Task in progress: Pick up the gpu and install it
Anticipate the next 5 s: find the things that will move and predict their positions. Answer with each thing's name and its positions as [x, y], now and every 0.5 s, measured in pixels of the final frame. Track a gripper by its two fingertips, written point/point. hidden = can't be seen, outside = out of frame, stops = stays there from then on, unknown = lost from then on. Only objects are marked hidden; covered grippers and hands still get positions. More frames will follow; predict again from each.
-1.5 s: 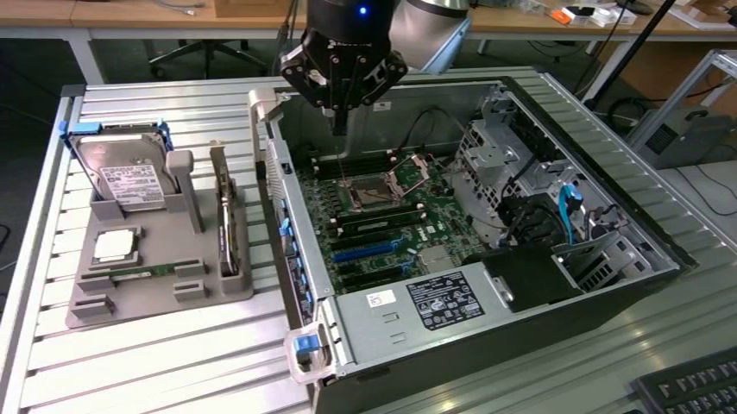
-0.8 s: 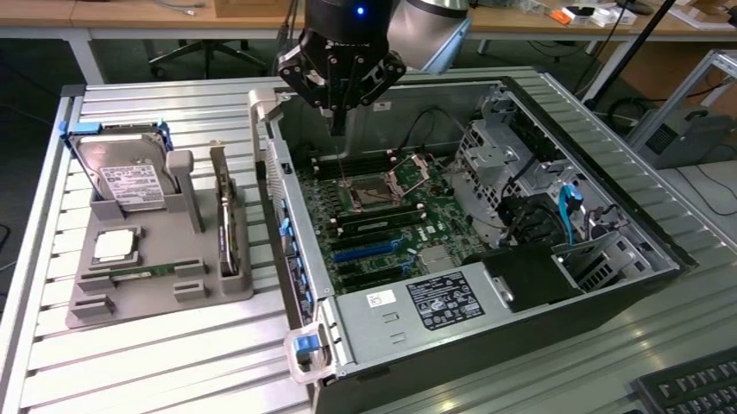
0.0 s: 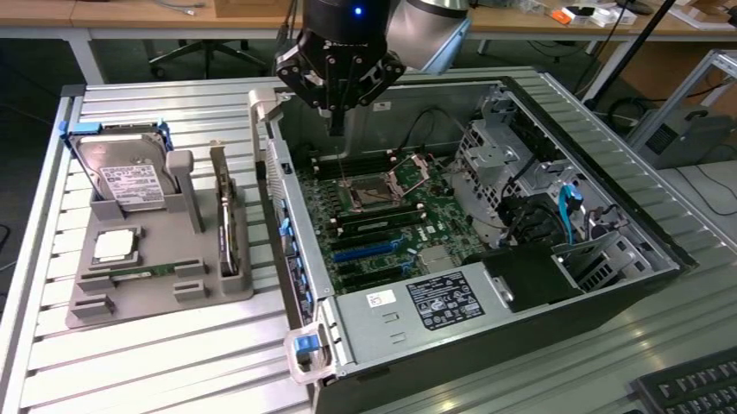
black robot gripper: [334, 136]/[340, 136] [333, 136]/[338, 136] [331, 136]/[337, 136] [329, 136]/[335, 136] [328, 137]/[334, 137] [326, 137]/[332, 137] [325, 137]/[331, 137] [323, 137]/[329, 137] [321, 137]/[327, 137] stops

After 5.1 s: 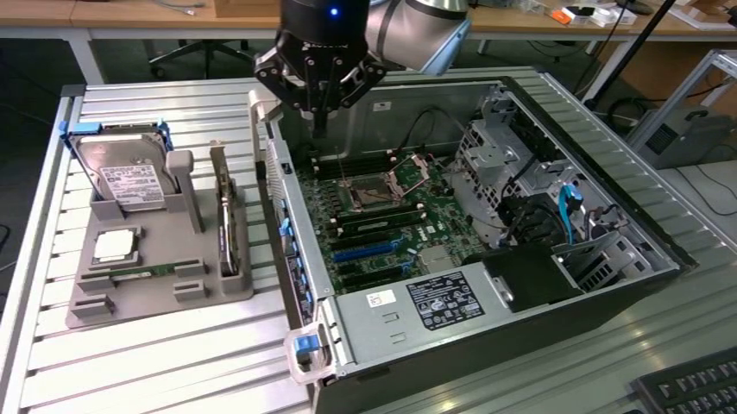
black robot gripper: [317, 138]/[322, 138] [314, 138]/[320, 138] [313, 138]/[319, 138] [311, 138]/[317, 138] [308, 139]/[314, 139] [305, 139]/[311, 139] [302, 139]/[308, 139] [301, 140]/[306, 140] [297, 140]/[303, 140] [295, 140]/[301, 140] [291, 141]/[298, 141]

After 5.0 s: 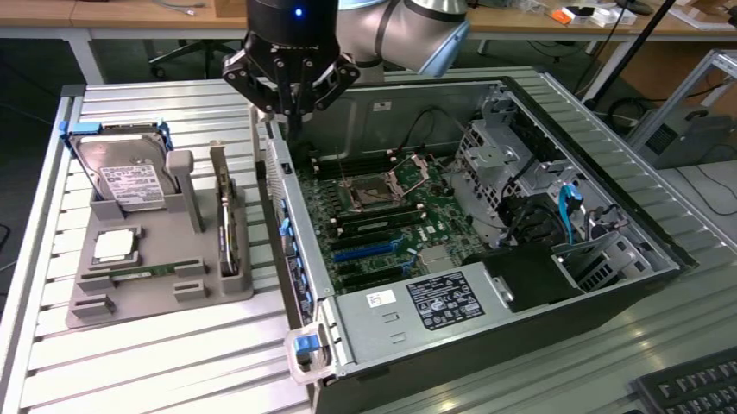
black robot gripper: [291, 141]/[298, 141] [289, 141]/[296, 141] [288, 141]/[295, 141] [286, 142]/[293, 142] [285, 142]/[292, 142] [283, 142]/[290, 142] [282, 142]/[288, 142] stops

